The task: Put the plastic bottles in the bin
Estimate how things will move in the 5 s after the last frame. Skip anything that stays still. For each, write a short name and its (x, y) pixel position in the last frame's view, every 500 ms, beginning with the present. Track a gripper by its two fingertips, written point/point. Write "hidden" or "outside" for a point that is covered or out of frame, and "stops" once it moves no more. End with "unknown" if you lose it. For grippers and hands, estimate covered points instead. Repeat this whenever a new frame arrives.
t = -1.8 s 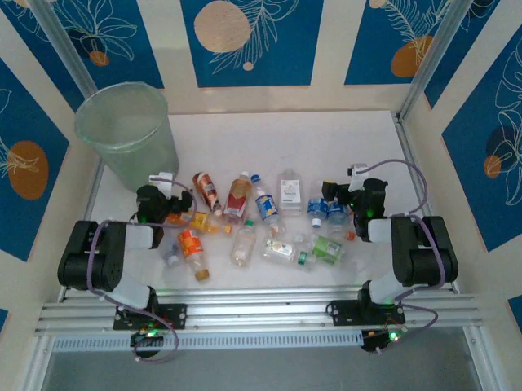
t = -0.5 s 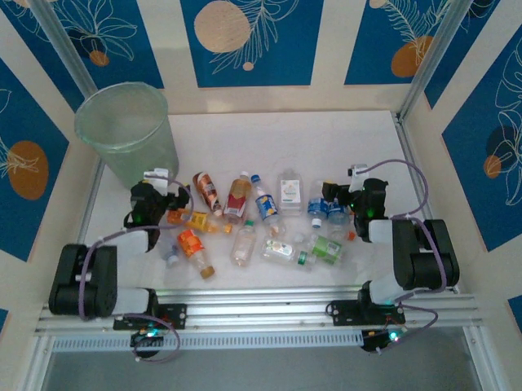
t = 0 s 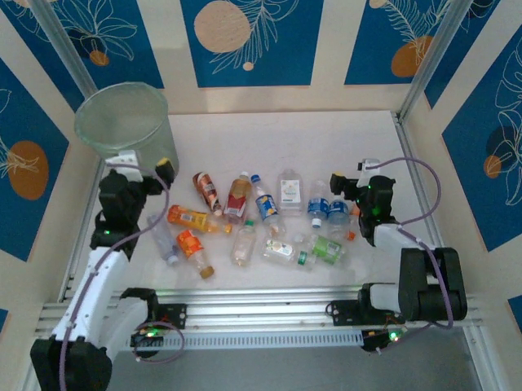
translucent green bin: (130, 136) (130, 136) (130, 136) (130, 136) (133, 136) (147, 130) (168, 122) (187, 118) (202, 120) (217, 123) (223, 124)
left gripper: (114, 167)/(166, 160) (91, 120)/(123, 108) (89, 141)/(110, 125) (96, 152)/(109, 138) (104, 153)/(112, 144) (115, 142)/(122, 134) (131, 125)/(138, 117) (146, 114)/(153, 106) (160, 114)/(168, 105) (175, 113)/(182, 105) (165, 107)/(181, 94)

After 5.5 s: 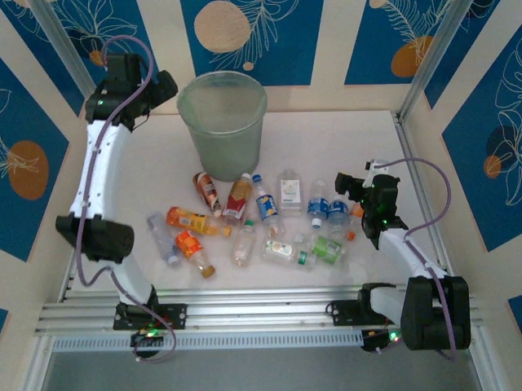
clear bluish bottle with white cap: (163, 239) (163, 239) (163, 239) (162, 238) (160, 236) (159, 235) (145, 209) (147, 154) (176, 91) (206, 79) (220, 92)
left gripper: (140, 97)/(170, 77) (129, 169)/(158, 149) (138, 225)/(165, 206) (145, 241)/(169, 223) (146, 241)/(167, 225) (148, 241)/(165, 227) (135, 215)/(154, 201) (134, 160)/(157, 146) (162, 96)/(185, 86) (192, 84)/(215, 79) (207, 95)/(229, 93)
right gripper: (341, 174)/(382, 184) (346, 167)/(385, 178) (344, 170)/(383, 181) (340, 176)/(379, 185) (337, 177)/(376, 185) (335, 178)/(373, 185) (328, 179)/(367, 185) (320, 179)/(359, 184) (314, 179)/(353, 183) (311, 179)/(349, 182) (310, 179)/(348, 182)

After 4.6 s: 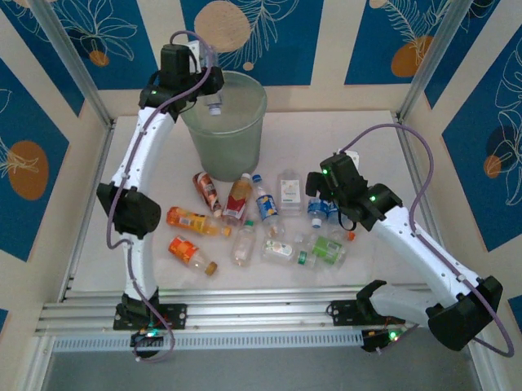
clear bluish bottle with white cap: (211, 79) (222, 95) (223, 106) (224, 120) (225, 143) (226, 152) stops
left gripper: (198, 84)/(221, 80) (209, 98)/(232, 96) (212, 107)/(235, 107) (208, 111)/(238, 111) (201, 102)/(238, 102) (178, 102)/(220, 98) (154, 153)/(195, 140) (145, 216)/(180, 195) (154, 247)/(181, 225) (167, 258)/(189, 238) (173, 258)/(191, 240)

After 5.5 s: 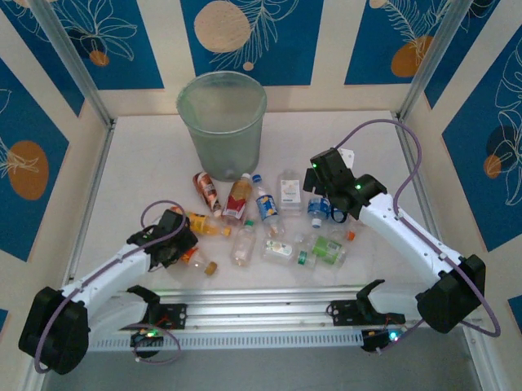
clear bottle with orange label and gold cap: (192, 254) (184, 245) (177, 236) (161, 192) (169, 126) (199, 86) (212, 87) (221, 96) (228, 107) (228, 121) (230, 142)
left gripper: (179, 258)/(194, 243) (171, 247)/(187, 231) (164, 235)/(181, 220) (146, 188)/(165, 173) (151, 121)/(171, 106) (183, 81)/(202, 67) (198, 82)/(218, 69) (207, 90)/(228, 78) (215, 101)/(237, 90) (217, 114)/(239, 107) (212, 120)/(243, 109)
right gripper: (308, 177)/(344, 182) (308, 176)/(345, 181) (309, 176)/(346, 181) (310, 175)/(347, 180) (313, 176)/(350, 181) (314, 176)/(351, 182) (315, 177)/(352, 183) (316, 178)/(353, 184) stops

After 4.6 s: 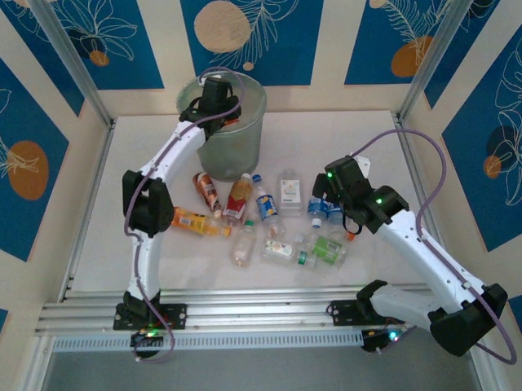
clear bottle with orange label and gold cap: (228, 124) (230, 147) stops
orange bottle with yellow label: (196, 222) (196, 222) (196, 222) (196, 222) (196, 222) (196, 222) (196, 222) (196, 223) (197, 225) (185, 200) (170, 170)
left gripper: (217, 116)/(239, 110) (210, 121)/(244, 109) (205, 103)/(239, 90) (174, 112)/(210, 95) (152, 172)/(185, 152) (159, 211)/(186, 189) (172, 222)/(194, 201) (177, 225)/(196, 206) (182, 228)/(198, 211) (171, 203)/(187, 188) (156, 173)/(174, 158)
right gripper: (316, 181)/(354, 187) (316, 182)/(354, 187) (316, 183)/(353, 189) (313, 184)/(351, 189) (310, 184)/(347, 189) (309, 186)/(345, 191) stops

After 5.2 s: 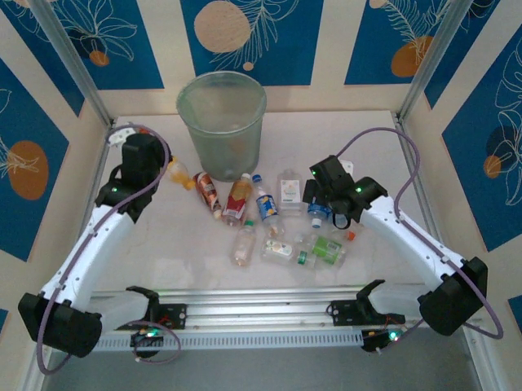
orange bottle with yellow label: (164, 157) (171, 107) (206, 64) (218, 79) (229, 94) (233, 117) (228, 145) stops
left gripper: (150, 160)/(168, 146) (157, 111)/(176, 96) (193, 69)/(214, 57) (205, 83)/(226, 73) (217, 97)/(239, 89) (220, 106)/(247, 98) (208, 111)/(245, 101) (191, 131)/(229, 122) (173, 151)/(212, 143) (183, 188)/(215, 177) (190, 205)/(219, 192)

